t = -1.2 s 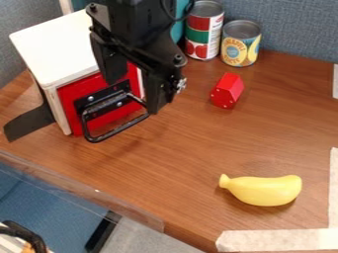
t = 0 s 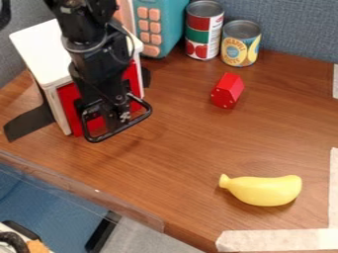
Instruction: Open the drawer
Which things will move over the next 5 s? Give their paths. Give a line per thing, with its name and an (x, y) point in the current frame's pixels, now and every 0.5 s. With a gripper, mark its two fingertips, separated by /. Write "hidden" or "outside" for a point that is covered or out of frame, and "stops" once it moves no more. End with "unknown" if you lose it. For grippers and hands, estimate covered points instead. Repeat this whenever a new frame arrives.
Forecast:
red drawer with black handle: (86, 78) (86, 78) (86, 78) (88, 80) (97, 94) (107, 110) (112, 119) (116, 119) (119, 119) stops
red toy pepper: hidden hidden hidden hidden (92, 87) (102, 102) (107, 110) (109, 110) stops
black robot gripper: (104, 117)/(114, 132) (103, 120)/(116, 141) (108, 125)/(124, 147) (116, 132)/(131, 150) (132, 155)/(137, 162) (143, 180)/(148, 187) (149, 191)/(154, 198) (154, 190)/(160, 197) (155, 181)/(165, 194) (143, 157)/(165, 184) (125, 125)/(157, 158)

